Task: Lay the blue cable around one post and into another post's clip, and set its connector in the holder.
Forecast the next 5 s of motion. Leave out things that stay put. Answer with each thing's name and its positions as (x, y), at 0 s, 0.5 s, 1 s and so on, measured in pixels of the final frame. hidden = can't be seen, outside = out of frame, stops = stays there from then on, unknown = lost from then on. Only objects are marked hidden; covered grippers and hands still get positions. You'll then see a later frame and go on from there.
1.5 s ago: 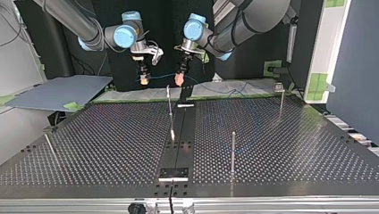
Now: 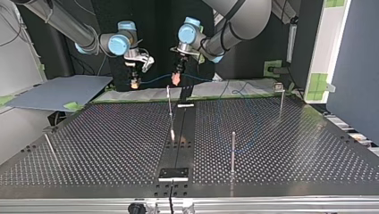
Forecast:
robot's left gripper: (176, 78) (178, 83) (179, 87) (181, 90) (182, 95) (182, 96) (181, 96) (182, 92) (182, 87) (181, 83) (180, 78)
robot's right gripper: (136, 83) (132, 86) (130, 88) (131, 87) (129, 89) (122, 91) (120, 91) (122, 89) stops

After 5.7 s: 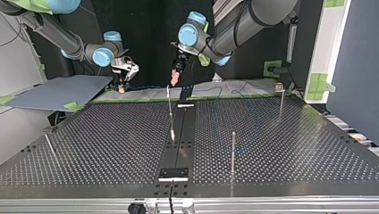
robot's left gripper: (175, 75) (174, 75) (174, 75) (173, 68) (178, 54) (191, 60) (194, 83) (215, 97) (241, 111) (252, 117) (246, 107)

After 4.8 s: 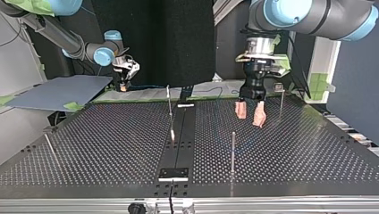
blue cable: (213, 106) (214, 106) (214, 106) (215, 106) (215, 106) (214, 107) (213, 107) (210, 108) (206, 108) (201, 109) (195, 109)
robot's left gripper: (250, 110) (247, 114) (263, 129) (265, 130) (267, 135) (260, 146) (257, 147) (257, 146) (249, 141) stops
robot's right gripper: (126, 86) (126, 87) (128, 88) (128, 88) (128, 88) (128, 88) (127, 88) (121, 91) (109, 97) (93, 109) (80, 110)

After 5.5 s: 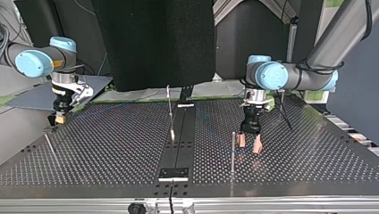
robot's right gripper: (64, 116) (56, 118) (48, 119) (43, 119) (50, 121) (51, 124) stops

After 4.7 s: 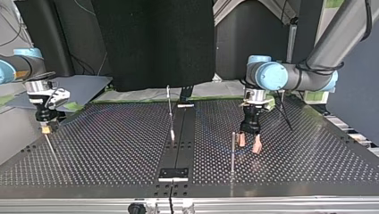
robot's left gripper: (248, 140) (248, 140) (249, 140) (249, 141) (249, 141) (247, 139) (252, 139) (259, 133) (255, 131) (257, 128) (279, 139)

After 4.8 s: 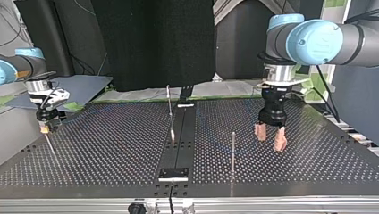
robot's left gripper: (269, 134) (271, 138) (251, 127) (247, 112) (248, 101) (251, 88) (261, 89) (264, 91) (265, 92) (255, 87) (226, 78)

